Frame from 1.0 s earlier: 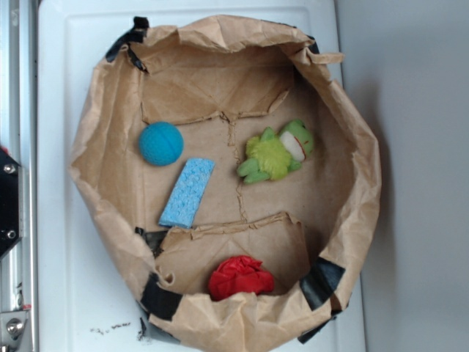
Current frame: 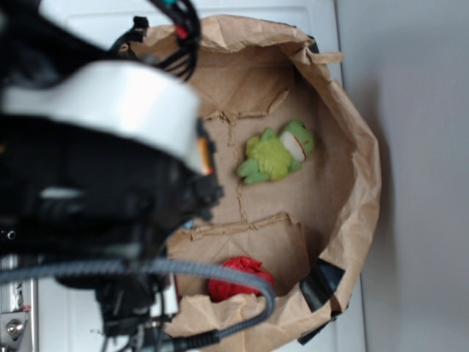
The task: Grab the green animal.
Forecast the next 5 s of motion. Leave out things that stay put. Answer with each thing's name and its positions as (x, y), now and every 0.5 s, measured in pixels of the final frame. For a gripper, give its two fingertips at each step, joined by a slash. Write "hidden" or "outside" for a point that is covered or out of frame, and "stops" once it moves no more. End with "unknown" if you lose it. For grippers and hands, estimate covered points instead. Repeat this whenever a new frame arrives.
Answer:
robot's right gripper: (149, 179)/(165, 299) (151, 179)/(167, 299) (167, 133)/(182, 223) (202, 155)/(226, 229) (250, 159)/(274, 228) (319, 159)/(347, 221) (328, 156)/(350, 215) (327, 155)/(351, 216) (312, 147)/(339, 211) (297, 134)/(326, 199) (289, 136)/(312, 198)

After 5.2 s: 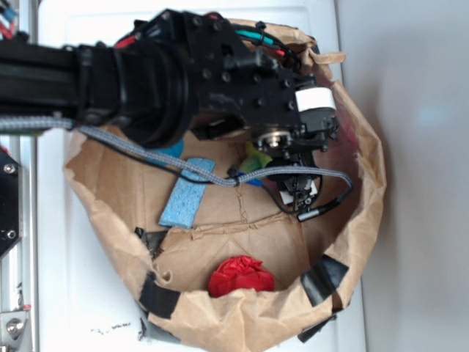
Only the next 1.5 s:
green plush frog: (276, 150) hidden (273, 143) (294, 124)
robot's right gripper: (287, 137)/(310, 198) (293, 136)/(310, 181) (301, 142)/(320, 181) (318, 120)/(339, 170)

